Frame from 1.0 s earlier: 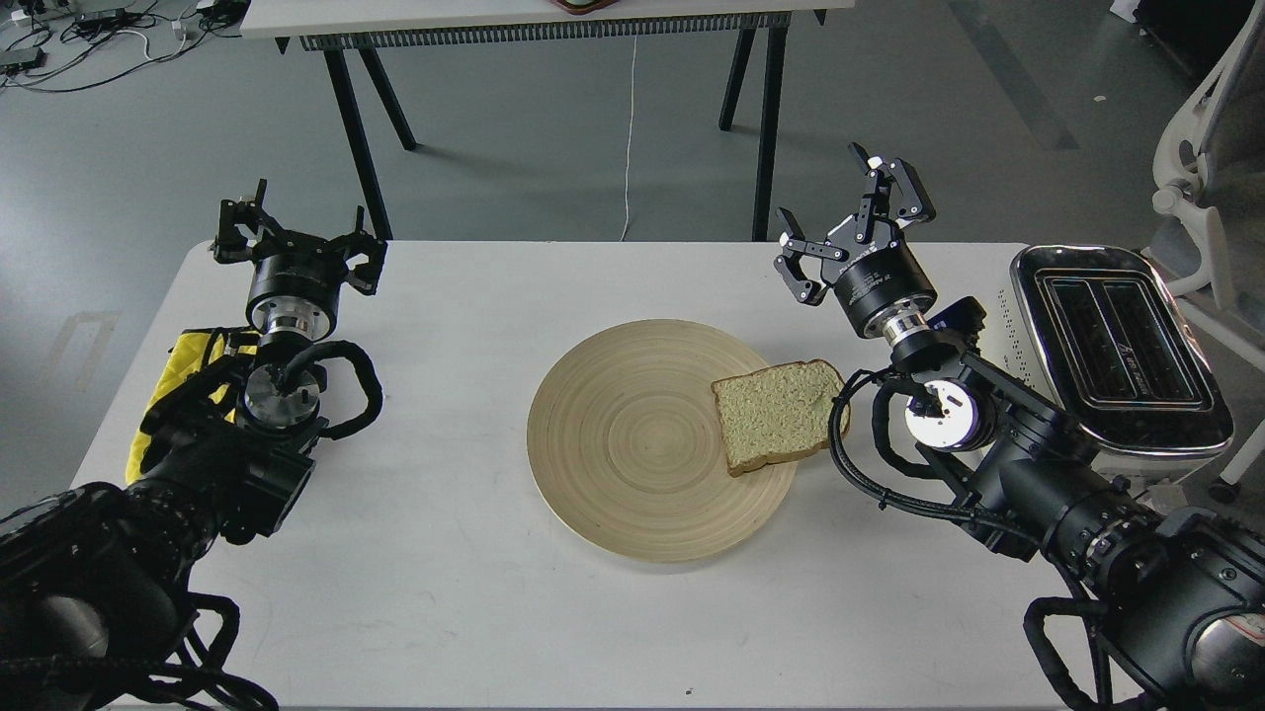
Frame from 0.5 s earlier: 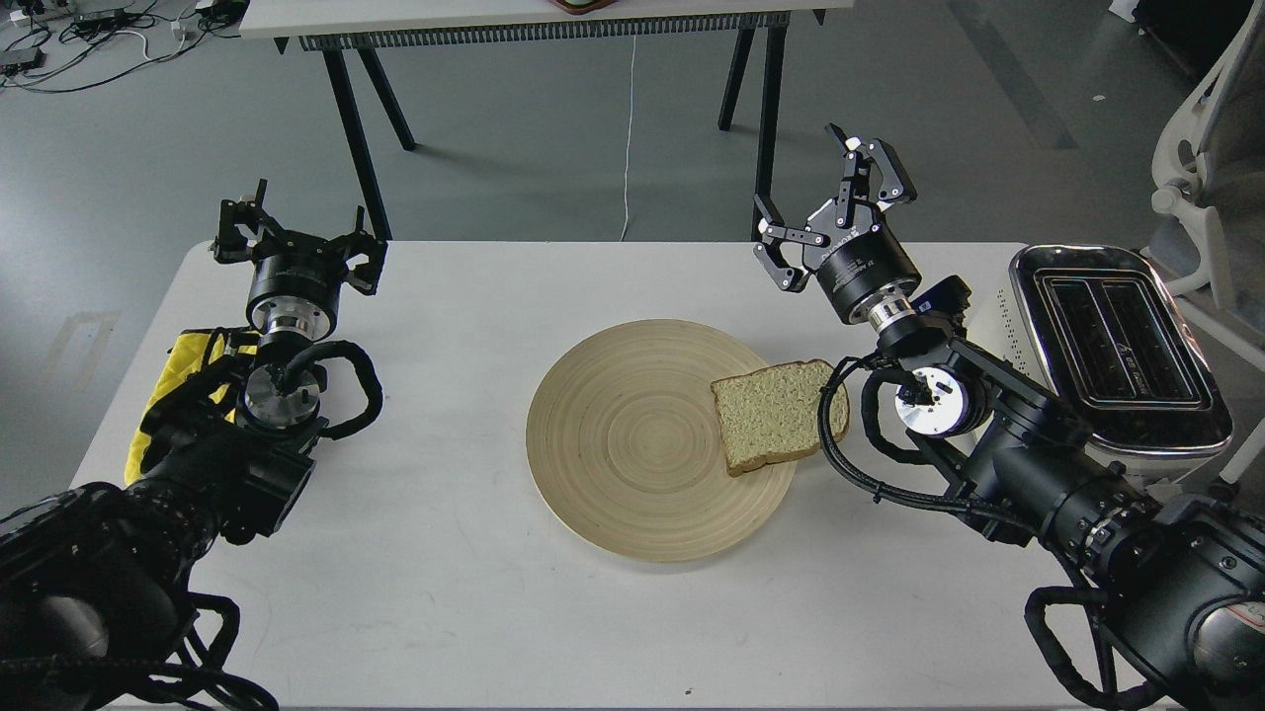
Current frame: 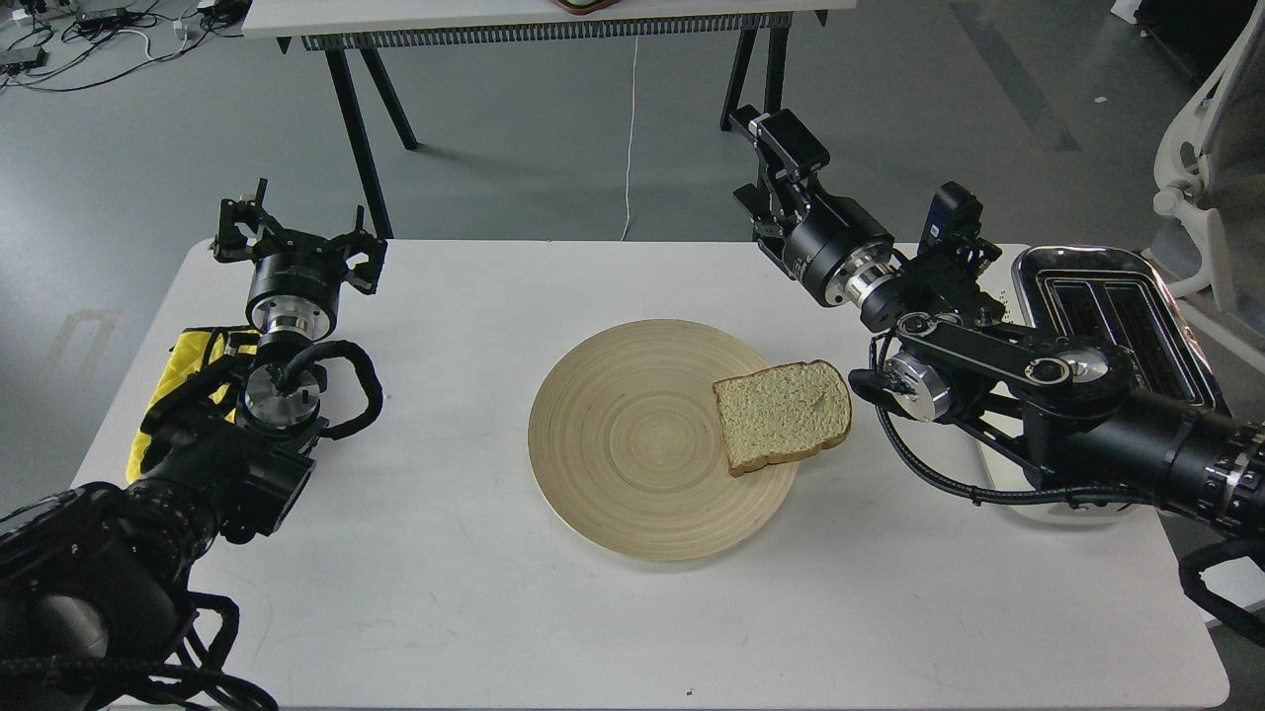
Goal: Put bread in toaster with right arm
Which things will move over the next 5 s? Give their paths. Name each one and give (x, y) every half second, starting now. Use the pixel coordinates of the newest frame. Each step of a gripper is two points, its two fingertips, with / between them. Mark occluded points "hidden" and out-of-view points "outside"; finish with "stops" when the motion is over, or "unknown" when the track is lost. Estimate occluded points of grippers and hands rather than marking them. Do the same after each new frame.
slice of bread: (781, 415) (781, 415) (781, 415) (781, 415) (789, 400) (861, 271) (978, 150) (1219, 213) (1178, 272) (1155, 301) (1119, 315)
robot's right gripper: (738, 119)/(740, 190) (791, 251)/(821, 298) (845, 311)/(877, 356) (827, 356)/(859, 395) (821, 384)/(821, 384) (820, 322)/(820, 322) (1081, 100)/(1081, 100) outside (1251, 223)/(1251, 223) (1225, 250)/(1225, 250) (1144, 245)/(1193, 283)

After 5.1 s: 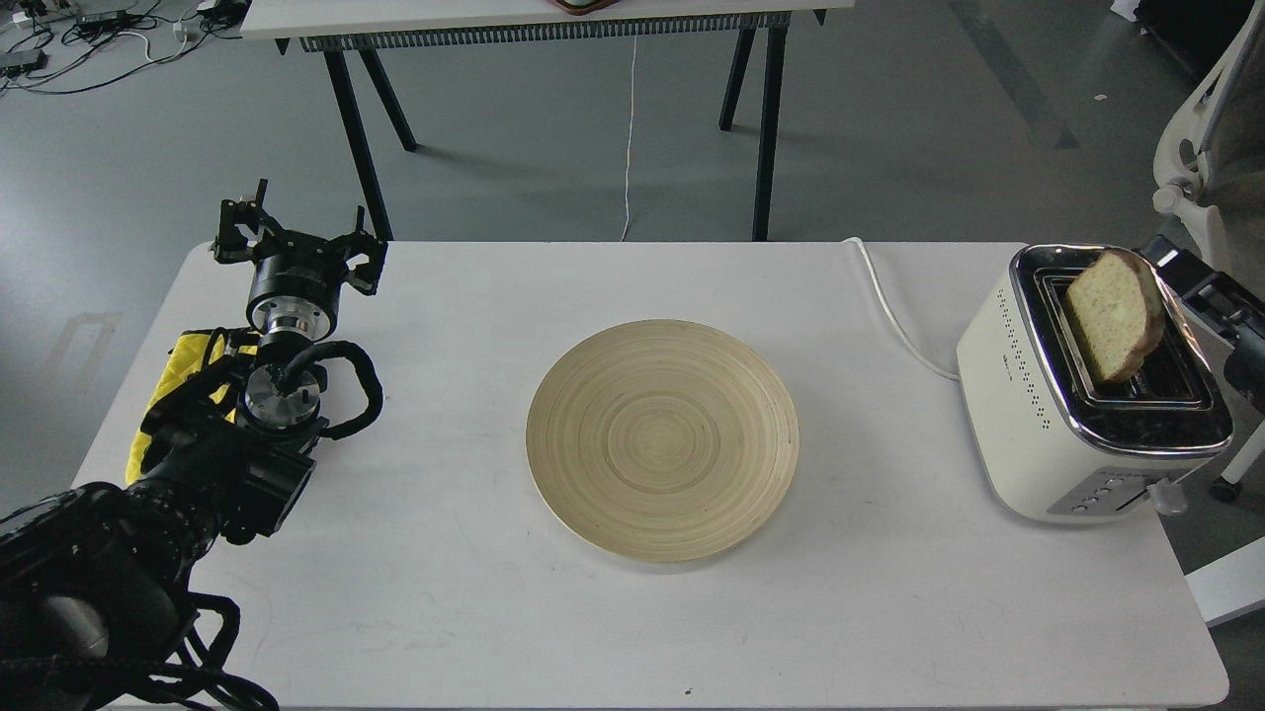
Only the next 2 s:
slice of bread: (1115, 316) (1083, 328) stops
robot's right gripper: (1145, 240)/(1193, 279) (1130, 131)/(1152, 186) (862, 116)/(836, 194) (859, 159)/(799, 221) (839, 188)/(777, 247)

